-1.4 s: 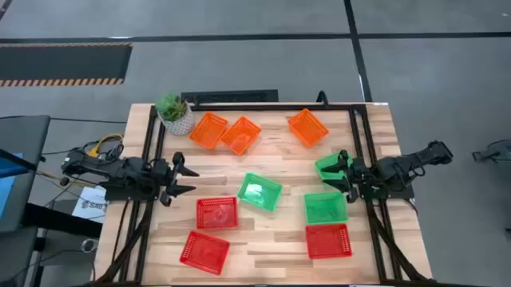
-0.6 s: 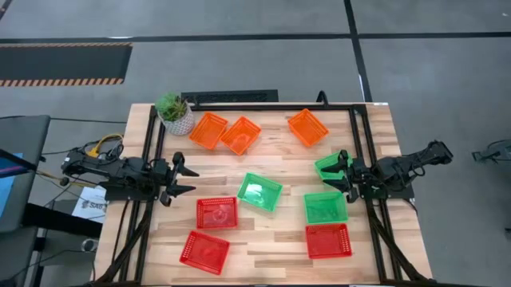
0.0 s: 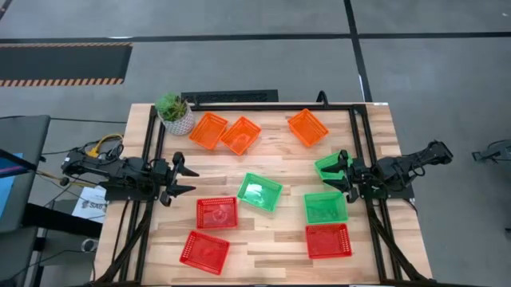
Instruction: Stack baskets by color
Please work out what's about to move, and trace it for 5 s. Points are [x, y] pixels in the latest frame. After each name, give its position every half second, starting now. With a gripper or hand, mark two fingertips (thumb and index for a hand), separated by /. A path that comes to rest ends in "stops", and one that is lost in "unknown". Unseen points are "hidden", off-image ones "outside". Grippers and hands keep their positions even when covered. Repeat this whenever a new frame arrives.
orange plastic basket: [307, 128] [307, 128] [307, 128] [307, 128] [307, 128] [307, 128] [307, 128] [307, 128] [307, 126] [304, 121] [298, 117]
robot's left gripper: [198, 177]/[195, 188] [198, 176]/[195, 188] [199, 175]/[196, 182] [188, 143]/[185, 143] [179, 132]/[173, 131] [185, 126]/[180, 125] [184, 123]/[181, 121] [183, 129]/[184, 127] stops
robot's right gripper: [322, 181]/[321, 169] [322, 180]/[321, 169] [321, 178]/[321, 165] [322, 177]/[321, 166] [332, 164]/[327, 159] [341, 125]/[342, 122] [318, 117]/[329, 111] [301, 129]/[309, 122] [294, 135]/[301, 129] [295, 136]/[298, 133] [290, 113]/[290, 113]

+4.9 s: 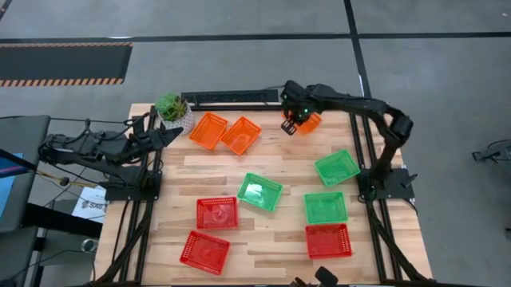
orange plastic basket: [302, 116] [281, 120] [259, 123] [238, 127] [239, 130] [240, 131] [241, 132] [241, 133] [241, 134] [241, 134] [245, 132]
robot's right gripper: [293, 120]/[293, 120] [256, 109]/[256, 109] [246, 133]/[246, 133] [246, 137]/[246, 137] [247, 140]/[247, 140] [249, 143]/[248, 142] [250, 140]/[249, 140] [251, 145]/[249, 141] [249, 142]/[246, 136] [252, 147]/[248, 141] [261, 136]/[260, 130]

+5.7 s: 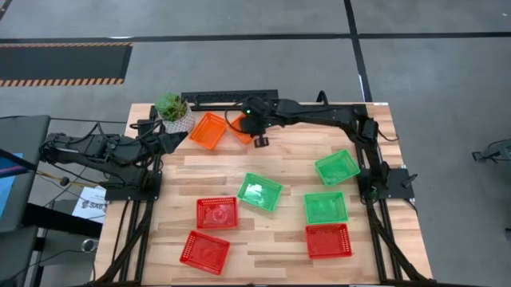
orange plastic basket: [208, 131] [208, 131] [208, 131] [208, 131] [208, 131] [208, 131] [208, 131] [208, 131] [201, 135] [211, 155] [223, 157]
robot's left gripper: [184, 133]/[189, 133] [184, 133]/[189, 133] [190, 145]/[198, 146] [206, 150]/[213, 155] [206, 159]/[212, 166] [221, 172]/[226, 179] [206, 146]/[215, 155] [207, 143]/[215, 151] [209, 153]/[213, 157] [223, 172]/[224, 173] [233, 172]/[235, 176]
robot's right gripper: [247, 130]/[246, 124] [223, 146]/[221, 139] [235, 142]/[234, 135] [266, 123]/[265, 115] [272, 129]/[272, 122] stops

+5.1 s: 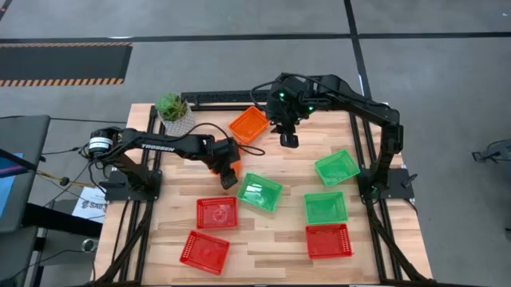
orange plastic basket: [226, 158] [228, 159] [228, 159] [228, 159] [230, 159] [235, 157] [236, 142] [249, 119] stops
green plastic basket: [259, 192] [259, 192] [259, 192] [259, 192] [261, 195] [268, 207] stops
robot's left gripper: [233, 173]/[235, 179] [224, 176]/[229, 183] [205, 155]/[212, 160] [206, 160]/[212, 165] [206, 163]/[212, 169] [205, 163]/[212, 169] [205, 162]/[212, 167] stops
robot's right gripper: [271, 133]/[271, 125] [257, 142]/[256, 131] [245, 152]/[242, 142] [243, 173]/[238, 165] [244, 172]/[238, 166] [242, 169]/[242, 169] [244, 157]/[244, 157] [257, 125]/[257, 124] [260, 130]/[260, 129] [259, 132]/[258, 131] [256, 131]/[255, 129]

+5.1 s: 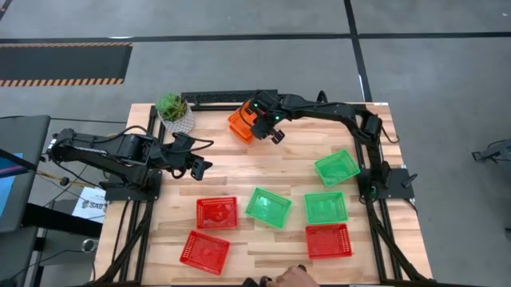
human hand: [275, 285]/[267, 282] [275, 285]/[266, 281] [276, 285]/[267, 280] [276, 285]/[268, 279] [273, 285]/[266, 274] [280, 285]/[275, 275] outside outside outside outside outside
robot's left gripper: [205, 159]/[212, 164] [205, 158]/[212, 163] [205, 158]/[212, 163] [205, 158]/[212, 163] [205, 158]/[212, 163] [205, 158]/[212, 163] [204, 154]/[213, 158] [205, 146]/[214, 150] stops
robot's right gripper: [256, 130]/[255, 129] [255, 130]/[254, 129] [255, 129]/[254, 128] [256, 132]/[255, 131] [256, 131]/[253, 128] [258, 127]/[253, 117] [288, 130]/[289, 118] [327, 174]/[331, 164] [322, 198]/[322, 185] [319, 202]/[317, 190] [319, 197]/[319, 197]

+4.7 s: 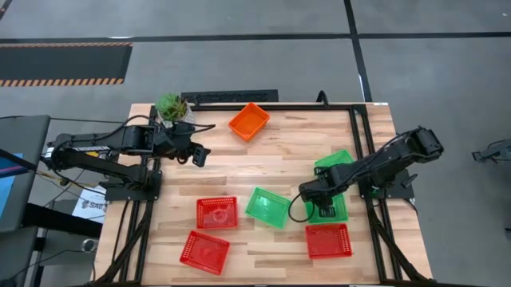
green plastic basket: [268, 207] [268, 207] [268, 207] [268, 207] [273, 209] [276, 211] [275, 211] [275, 207] [273, 189] [270, 164] [271, 159]
green plastic basket: [325, 207] [321, 198] [303, 197] [277, 201] [273, 207] [276, 210] [275, 210] [275, 207] [273, 188] [270, 163] [271, 158]
robot's right gripper: [319, 200]/[319, 192] [318, 193]/[318, 192] [294, 167]/[294, 167] [267, 185]/[267, 185] [272, 195]/[272, 194] [274, 198]/[274, 195] [273, 197]/[274, 190] [274, 201]/[275, 194] [271, 176]/[271, 175] [271, 150]/[272, 148] [272, 142]/[276, 134]

